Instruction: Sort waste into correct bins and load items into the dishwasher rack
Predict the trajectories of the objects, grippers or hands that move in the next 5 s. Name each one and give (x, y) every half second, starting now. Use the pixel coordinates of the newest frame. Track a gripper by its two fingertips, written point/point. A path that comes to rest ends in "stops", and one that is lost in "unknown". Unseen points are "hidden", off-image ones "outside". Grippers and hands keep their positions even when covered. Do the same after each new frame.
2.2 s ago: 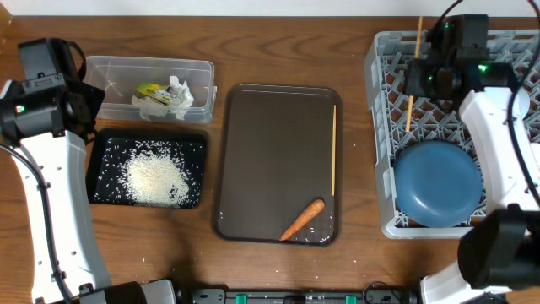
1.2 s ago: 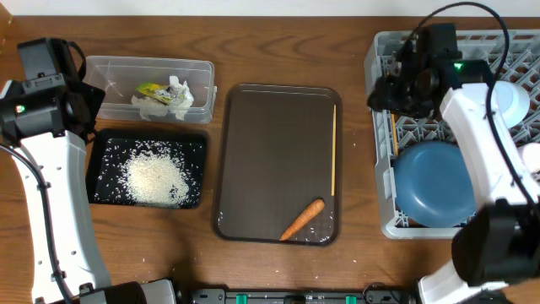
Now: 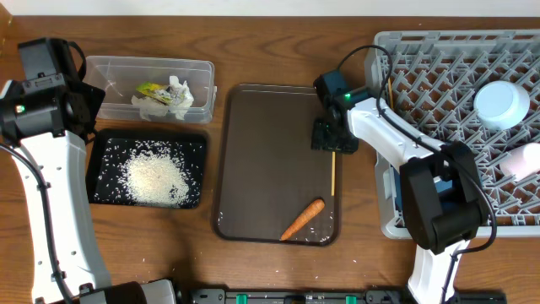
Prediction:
wooden chopstick: (334, 150) (327, 152) (319, 153) (333, 120) (388, 81) (397, 101) (391, 115) stops
robot's right gripper: (317, 144)/(336, 147) (313, 147)/(332, 150) (315, 153)/(316, 153) (325, 121)/(325, 121) (405, 74)/(405, 74) (397, 80)/(408, 80) (365, 96)/(379, 96) (322, 131)/(333, 132) (306, 166)/(352, 169) (326, 182)/(373, 193) (302, 200)/(341, 218)

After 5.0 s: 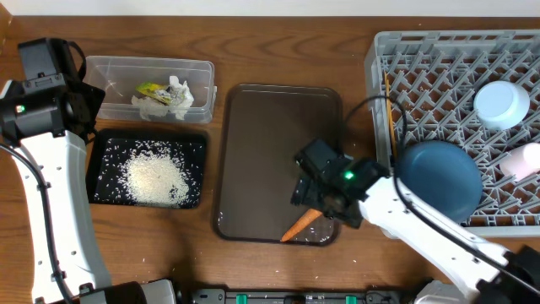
robot's left gripper: (58, 150)/(79, 104) (58, 150)/(79, 104) (58, 150)/(79, 104) (58, 150)/(79, 104) (58, 150)/(79, 104) (58, 150)/(79, 104) (58, 150)/(79, 104) (90, 156)/(114, 113) (183, 127)/(225, 125) (240, 157)/(274, 177) (271, 178)/(301, 205)
robot's right gripper: (302, 198)/(341, 216) (286, 210)/(317, 226) (284, 216)/(309, 230) (289, 218)/(306, 227) (288, 208)/(312, 218) (334, 123)/(376, 141) (453, 100)/(487, 136) (462, 102)/(495, 139) stops

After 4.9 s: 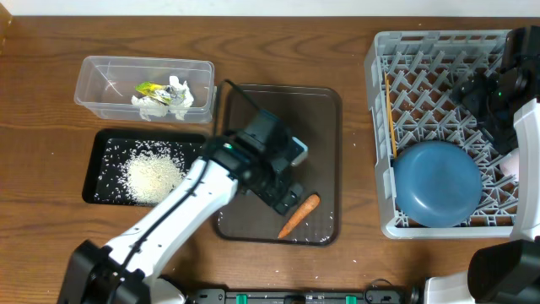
orange carrot: (300, 215) (300, 215) (300, 215) (299, 215) (295, 213) (290, 209) (284, 206) (237, 178) (180, 144) (147, 153) (150, 156)
robot's left gripper: (268, 176)/(298, 202) (281, 188)/(311, 212) (284, 196)/(313, 219) (284, 199)/(308, 218) (287, 205)/(300, 214) (291, 208)/(298, 214) (283, 203)/(290, 207) (252, 160)/(260, 162) (171, 138)/(178, 135) (141, 150)/(145, 144) (145, 157)/(151, 149)

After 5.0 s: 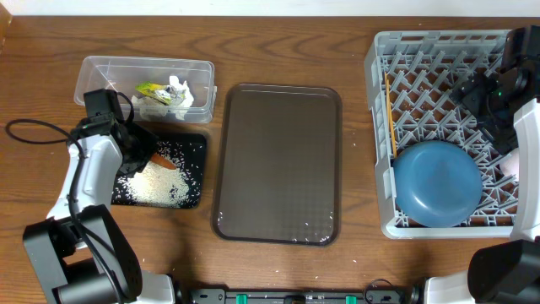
robot's left gripper: (145, 157)/(151, 149) (145, 158)/(151, 149) (145, 158)/(151, 149) (152, 158)/(159, 147) (153, 189)/(165, 176) (149, 217)/(178, 185) (148, 220)/(179, 188) (181, 175)/(217, 174) (184, 180)/(220, 187) (177, 176)/(216, 183) (161, 177)/(201, 178)

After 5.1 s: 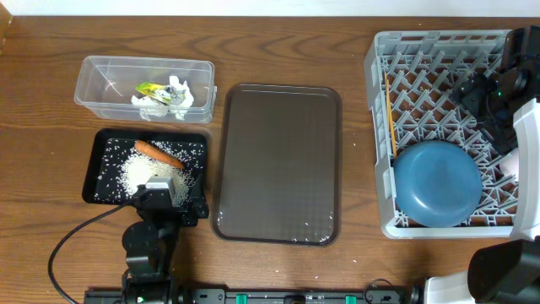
robot's right gripper: (462, 102)/(495, 139) (462, 102)/(495, 139) (462, 102)/(495, 139) (462, 102)/(495, 139) (462, 102)/(495, 139) (462, 102)/(495, 139) (466, 94)/(498, 131) (432, 96)/(470, 119) (405, 144)/(446, 156) (398, 165)/(437, 170) (393, 172)/(437, 172)

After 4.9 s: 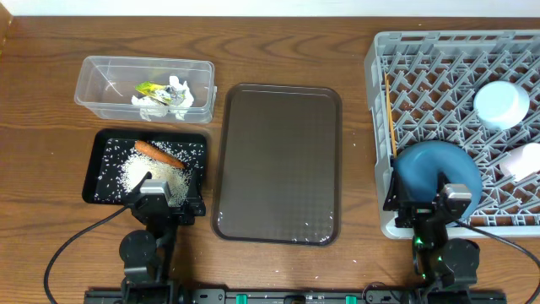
robot's left gripper: (152, 174)/(195, 173) (152, 174)/(195, 173) (152, 174)/(195, 173) (152, 174)/(195, 173) (173, 172)/(215, 179) (174, 172)/(217, 179) (174, 172)/(216, 179) (139, 175)/(183, 171) (136, 176)/(180, 171) stops

